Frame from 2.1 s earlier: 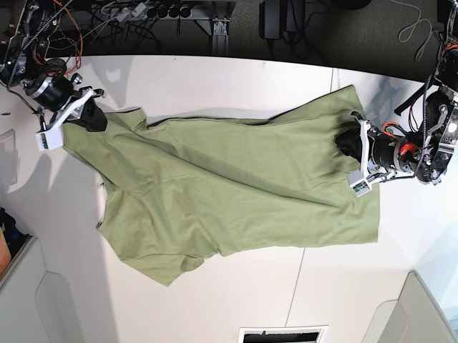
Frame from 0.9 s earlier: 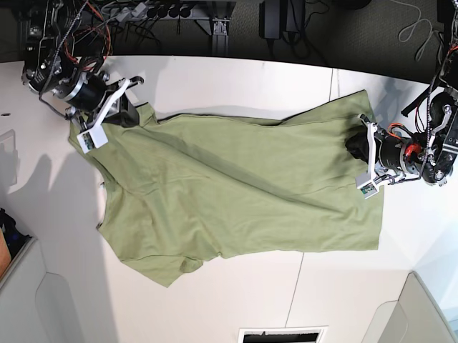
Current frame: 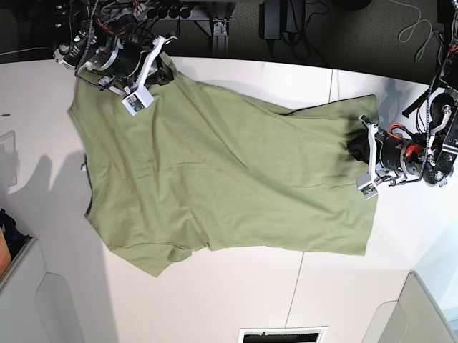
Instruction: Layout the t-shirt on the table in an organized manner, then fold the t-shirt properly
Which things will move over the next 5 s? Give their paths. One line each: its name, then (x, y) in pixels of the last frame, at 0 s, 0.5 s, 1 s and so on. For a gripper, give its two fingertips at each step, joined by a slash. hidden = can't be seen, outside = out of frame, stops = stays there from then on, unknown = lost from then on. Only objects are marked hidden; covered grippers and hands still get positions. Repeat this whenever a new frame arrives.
green t-shirt: (214, 169) (213, 166) (216, 169) (222, 179) (225, 179) stops
robot's left gripper: (354, 141)/(350, 135) (354, 142)/(350, 135) (356, 142)/(352, 135) (353, 151)/(349, 145) (285, 188)/(281, 180) (178, 170)/(174, 162) (136, 136)/(132, 127) (143, 129)/(141, 126) (161, 145)/(159, 142) (163, 148)/(161, 145) (159, 141)/(157, 138)
robot's right gripper: (170, 86)/(170, 86) (126, 116)/(125, 116) (114, 160)/(114, 160) (124, 213)/(123, 213) (128, 131)/(128, 131) (125, 111)/(125, 111) (121, 120)/(121, 120) (124, 119)/(124, 119) (118, 105)/(118, 105) (111, 80)/(111, 80) (94, 114)/(94, 114)

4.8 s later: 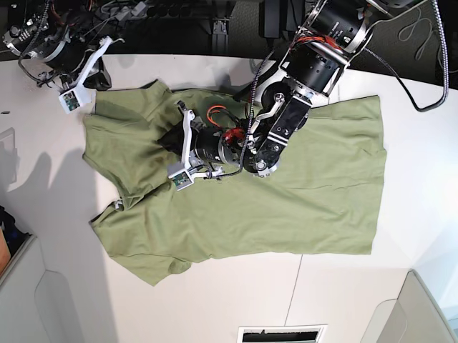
green t-shirt: (227, 178) (227, 178) (226, 177) (225, 177) (225, 177) (225, 177) (224, 177) (223, 177) (217, 177) (213, 178) (213, 178)
robot's left gripper: (161, 145)/(160, 142) (153, 144)/(152, 141) (148, 150)/(147, 147) (150, 164)/(148, 160) (245, 216)/(243, 214) (337, 212)/(334, 211) (338, 208)/(336, 207) (333, 213)/(331, 212) (346, 208)/(341, 205) (351, 169)/(344, 161) (395, 143)/(382, 135)
robot's right gripper: (107, 94)/(107, 94) (92, 119)/(91, 119) (95, 94)/(95, 94) (78, 67)/(78, 67) (71, 157)/(71, 157) (89, 183)/(89, 183) (61, 176)/(61, 176) (104, 197)/(104, 197) (78, 181)/(77, 181) (58, 187)/(58, 187) (29, 137)/(28, 137)

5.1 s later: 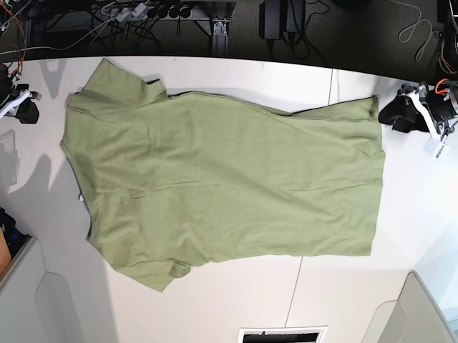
green t-shirt: (213, 178) (213, 178) (213, 178) (213, 177) (214, 175) (217, 179) (225, 189) (233, 195) (233, 199) stops
robot's left gripper: (394, 132)/(378, 123) (375, 111)/(359, 105) (389, 118)/(373, 113) (389, 116)/(373, 110) (372, 116)/(358, 109) (367, 103)/(366, 102) (374, 125)/(373, 124) (375, 135)/(373, 134) (389, 156)/(373, 149) (398, 178)/(382, 171) (355, 154)/(355, 153)
robot's right gripper: (31, 128)/(31, 128) (52, 103)/(48, 103) (69, 99)/(62, 97) (98, 97)/(86, 97) (99, 98)/(88, 98) (85, 102)/(85, 102) (68, 158)/(68, 158) (107, 201)/(107, 201) (114, 201)/(100, 201) (106, 209)/(97, 209) (100, 198)/(100, 198)

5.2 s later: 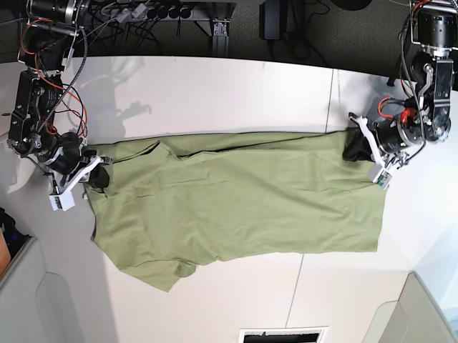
green t-shirt: (230, 201) (222, 174) (214, 148) (208, 142) (206, 142) (206, 142) (207, 142) (210, 142) (210, 142) (210, 142) (203, 133)
robot's left gripper: (342, 158)/(341, 157) (338, 152)/(337, 151) (317, 93)/(316, 92) (320, 100)/(317, 95) (322, 174)/(310, 159) (373, 221)/(356, 216) (361, 214)/(345, 211) (359, 220)/(342, 216) (364, 224)/(347, 221) (339, 215)/(335, 215) (345, 199)/(343, 198)
robot's right gripper: (104, 190)/(104, 190) (104, 161)/(104, 161) (93, 111)/(93, 111) (79, 120)/(79, 120) (67, 170)/(67, 170) (51, 222)/(36, 217) (77, 209)/(62, 204) (97, 209)/(83, 205) (98, 208)/(83, 204) (96, 203)/(93, 202) (79, 203)/(77, 203)

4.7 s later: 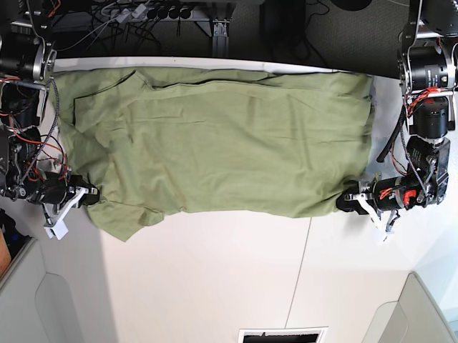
green t-shirt: (210, 141) (199, 127) (197, 113) (195, 107) (195, 107) (195, 107) (196, 117) (196, 127) (197, 131) stops
robot's left gripper: (339, 208)/(336, 207) (351, 175)/(349, 174) (357, 130)/(355, 129) (357, 122)/(348, 114) (358, 147)/(349, 138) (350, 144)/(341, 135) (338, 136)/(328, 129) (340, 165)/(330, 159) (328, 178)/(318, 170) (292, 161)/(282, 152) (283, 146)/(272, 137)
robot's right gripper: (94, 204)/(93, 204) (78, 180)/(77, 180) (77, 143)/(76, 144) (76, 152)/(63, 156) (75, 159)/(75, 159) (91, 99)/(91, 100) (79, 108)/(79, 108) (72, 153)/(72, 153) (74, 207)/(61, 208) (108, 192)/(95, 195) (111, 190)/(110, 191)

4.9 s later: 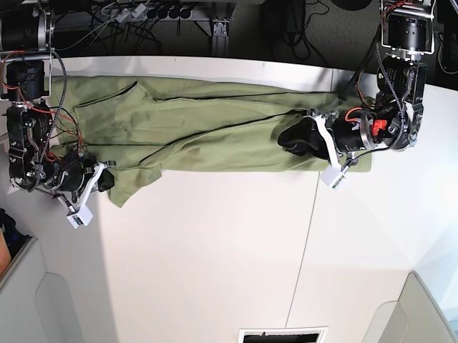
green t-shirt: (198, 131) (197, 130) (196, 130) (195, 131) (196, 131) (196, 131) (196, 131) (194, 131) (190, 131) (195, 136) (182, 131)
robot's left gripper: (288, 151)/(277, 142) (272, 141)/(262, 133) (266, 150)/(255, 142) (264, 156)/(253, 149) (312, 188)/(302, 182) (375, 161)/(365, 158) (361, 154)/(349, 154) (358, 161)/(344, 161) (328, 168)/(316, 166) (330, 179)/(328, 178) (245, 170)/(242, 168)
robot's right gripper: (109, 191)/(108, 192) (100, 167)/(99, 168) (108, 105)/(100, 109) (101, 130)/(96, 133) (93, 121)/(93, 121) (94, 122)/(94, 122) (95, 122)/(94, 122) (97, 122)/(96, 122) stops

